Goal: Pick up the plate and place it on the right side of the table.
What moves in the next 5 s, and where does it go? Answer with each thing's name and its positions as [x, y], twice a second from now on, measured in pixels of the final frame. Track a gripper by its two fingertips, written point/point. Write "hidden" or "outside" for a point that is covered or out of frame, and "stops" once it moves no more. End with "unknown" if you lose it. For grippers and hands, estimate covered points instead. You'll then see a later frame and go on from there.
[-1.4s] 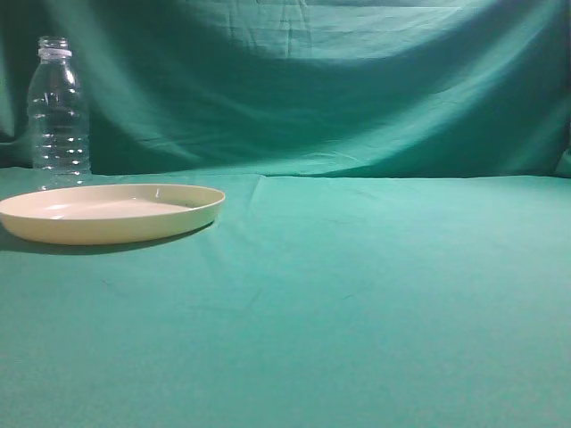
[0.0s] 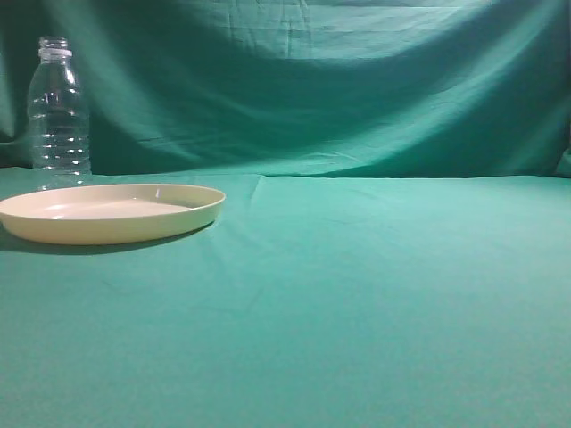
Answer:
cream round plate: [111, 213] [111, 213] [111, 213] [111, 213] [111, 213] [111, 213] [106, 214] [140, 183] [320, 105] [539, 177] [552, 207]
black robot gripper: outside outside outside outside [192, 135]/[216, 136] [180, 178]/[232, 179] [187, 214]/[229, 214] [234, 163]/[245, 161] [337, 36]/[345, 34] outside outside

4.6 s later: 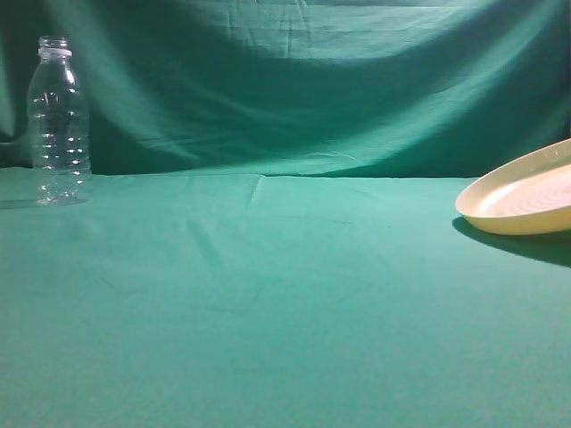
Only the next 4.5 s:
cream round plate: [566, 185] [552, 208] [551, 218] stops

